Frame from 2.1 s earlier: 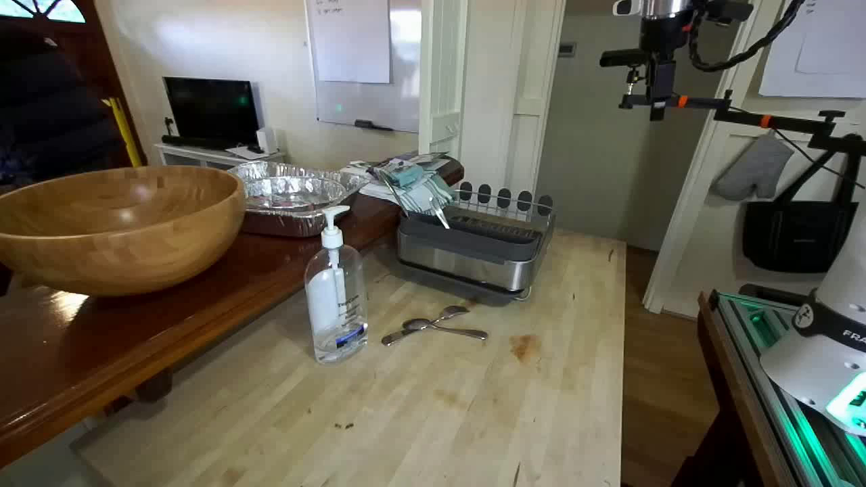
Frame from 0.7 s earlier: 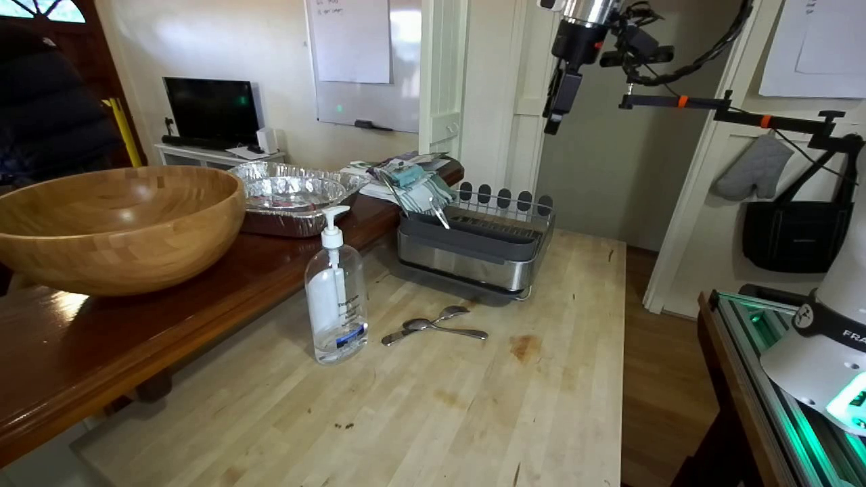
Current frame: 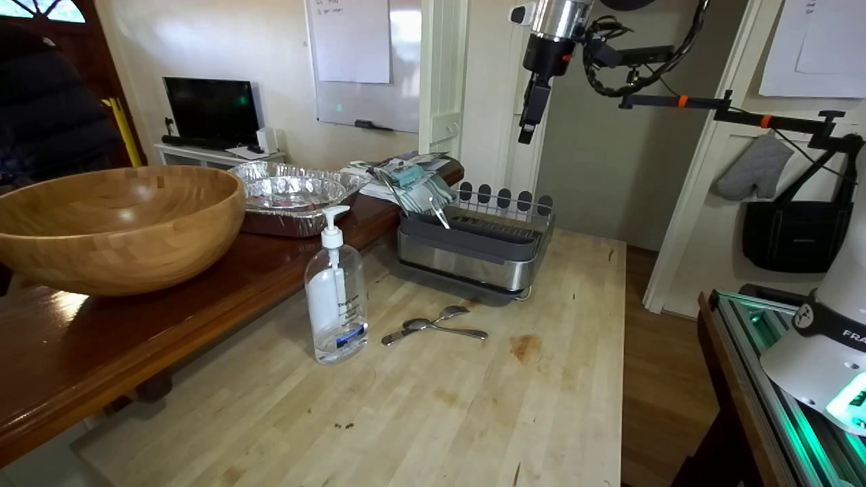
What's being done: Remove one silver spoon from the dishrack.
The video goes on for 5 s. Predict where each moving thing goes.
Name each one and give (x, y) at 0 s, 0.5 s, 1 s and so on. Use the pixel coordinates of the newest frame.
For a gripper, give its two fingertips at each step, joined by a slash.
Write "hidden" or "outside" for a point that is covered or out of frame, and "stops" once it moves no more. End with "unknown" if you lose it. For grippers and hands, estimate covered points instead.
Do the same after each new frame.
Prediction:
gripper: (524, 127)/(524, 143) (510, 147)/(501, 159) (484, 159)/(468, 169) (470, 166)/(452, 176) (465, 170)/(447, 181) (463, 176)/(445, 186) (458, 186)/(439, 194) (455, 189)/(435, 197) (450, 192)/(431, 199) (444, 201)/(430, 207) (443, 202)/(430, 207)

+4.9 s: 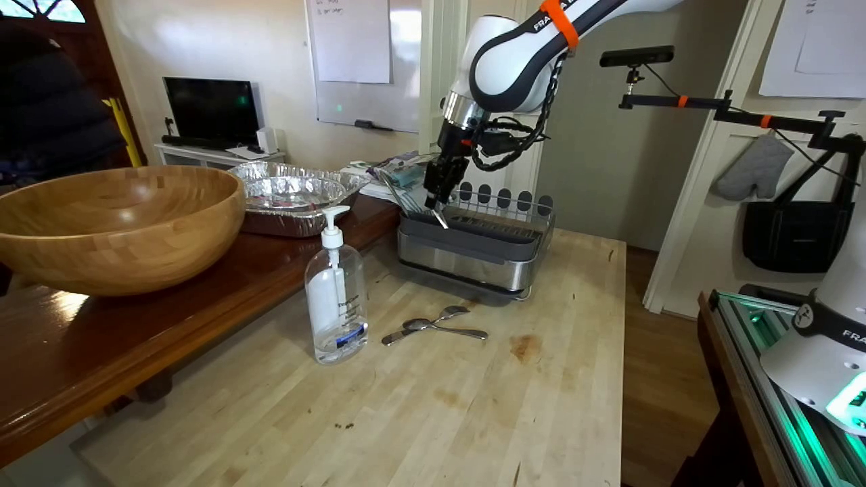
silver spoon: (452, 237) (452, 237) (452, 237) (451, 234) (453, 221) (465, 191) (475, 205) (486, 244) (490, 274) (483, 291) (475, 302)
gripper: (442, 202)/(431, 208) (446, 197)/(428, 206) (435, 208)/(427, 214) (429, 210)/(429, 211) (427, 187)/(426, 187) (439, 151)/(439, 151) (440, 163)/(440, 164) (447, 217)/(447, 218) (448, 256)/(448, 258) (439, 275)/(439, 276) (430, 287)/(430, 289)

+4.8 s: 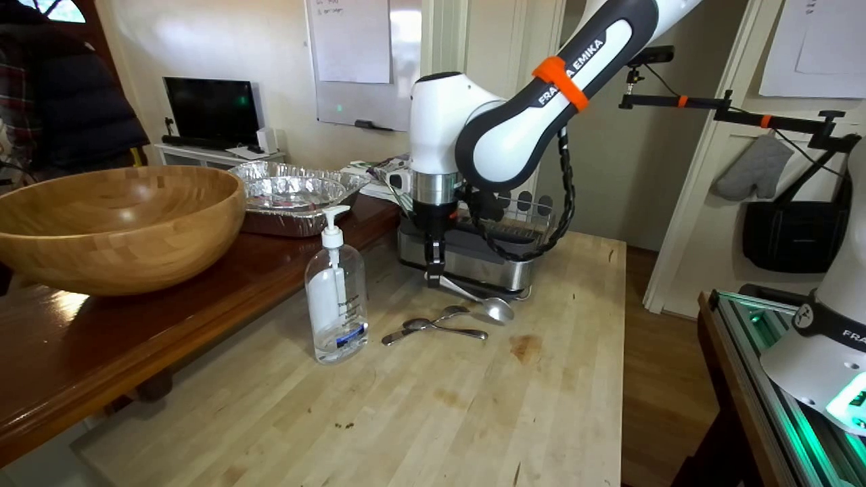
gripper: (434, 283)/(434, 285) (426, 291)/(426, 292) (421, 292)/(421, 293) (419, 296)/(419, 297) (421, 300)/(421, 302) (423, 302)/(423, 303) (427, 304)/(427, 306) (433, 305)/(433, 315) (428, 292)/(427, 317) (416, 277)/(414, 305) (414, 247)/(408, 274)

